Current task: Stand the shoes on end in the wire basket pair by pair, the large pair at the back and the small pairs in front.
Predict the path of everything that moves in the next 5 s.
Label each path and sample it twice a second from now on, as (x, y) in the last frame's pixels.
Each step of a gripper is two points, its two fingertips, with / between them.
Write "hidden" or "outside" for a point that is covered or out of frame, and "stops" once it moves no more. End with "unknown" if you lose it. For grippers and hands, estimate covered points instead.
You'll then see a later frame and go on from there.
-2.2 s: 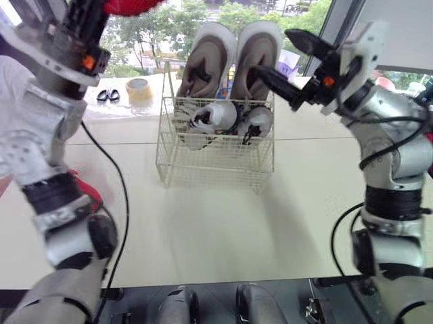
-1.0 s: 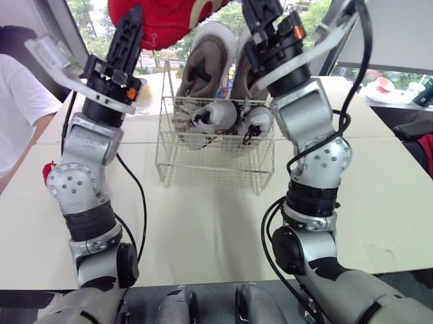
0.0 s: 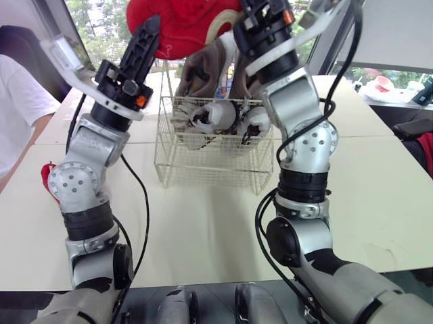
small red shoe with cream laces: (195, 19) (194, 20) (280, 6) (327, 0) (324, 33) (306, 89) (272, 126) (261, 134) (249, 132) stops
left gripper: (157, 16)/(159, 30) (162, 43)/(162, 53) (156, 70)/(156, 77) (154, 81)/(154, 87) (167, 116)/(160, 114) (187, 173)/(168, 157) (192, 193)/(170, 173) (192, 191)/(170, 172) (190, 188)/(168, 170) (189, 194)/(167, 177) (187, 196)/(166, 180)
right gripper: (235, 0)/(245, 0) (232, 0)/(242, 0) outside outside outside (286, 84)/(301, 71) (253, 124)/(267, 99) (244, 149)/(255, 110) (247, 144)/(257, 115) (248, 127)/(258, 111) (246, 124)/(258, 111)

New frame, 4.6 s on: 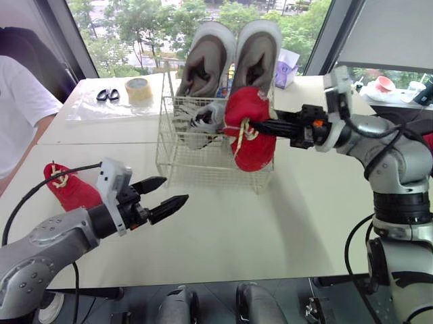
small red shoe with cream laces: (251, 129) (249, 129) (253, 139) (261, 138) (257, 148) (256, 151) stops
small red shoe with cream laces: (72, 190) (70, 191) (72, 190) (70, 190) (71, 190) (72, 190) (72, 190) (74, 188) (70, 170) (83, 130) (172, 75)
small white shoe with black trim: (210, 123) (207, 123) (217, 124) (217, 123) (218, 123) (219, 123) (220, 123) stops
left gripper: (189, 196)/(167, 178) (187, 196)/(166, 180) (183, 201)/(164, 184) (188, 194)/(168, 178) (193, 192)/(173, 176) (174, 165)/(151, 154) (98, 137)/(81, 132) (58, 169)/(49, 161) (62, 167)/(53, 158) (78, 131)/(71, 122) (161, 74)/(156, 68)
right gripper: (248, 124)/(258, 110) (246, 124)/(257, 112) (251, 142)/(262, 126) (261, 143)/(272, 123) (261, 153)/(273, 129) (293, 152)/(304, 122) (309, 165)/(307, 125) (285, 187)/(271, 141) (283, 179)/(275, 138) (284, 168)/(281, 132) (290, 155)/(291, 128)

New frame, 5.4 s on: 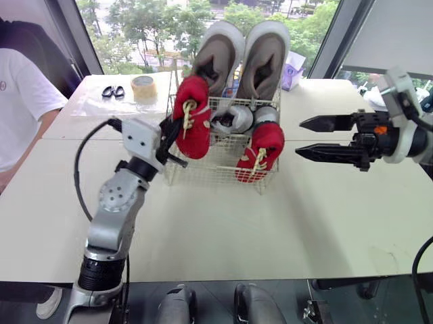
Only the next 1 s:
small red shoe with cream laces: (192, 117) (189, 141) (189, 146)
left gripper: (183, 120)/(177, 114) (185, 142)/(173, 136) (164, 172)/(150, 162)
right gripper: (295, 151)/(299, 124) (292, 151)/(296, 125) (293, 160)/(297, 137)

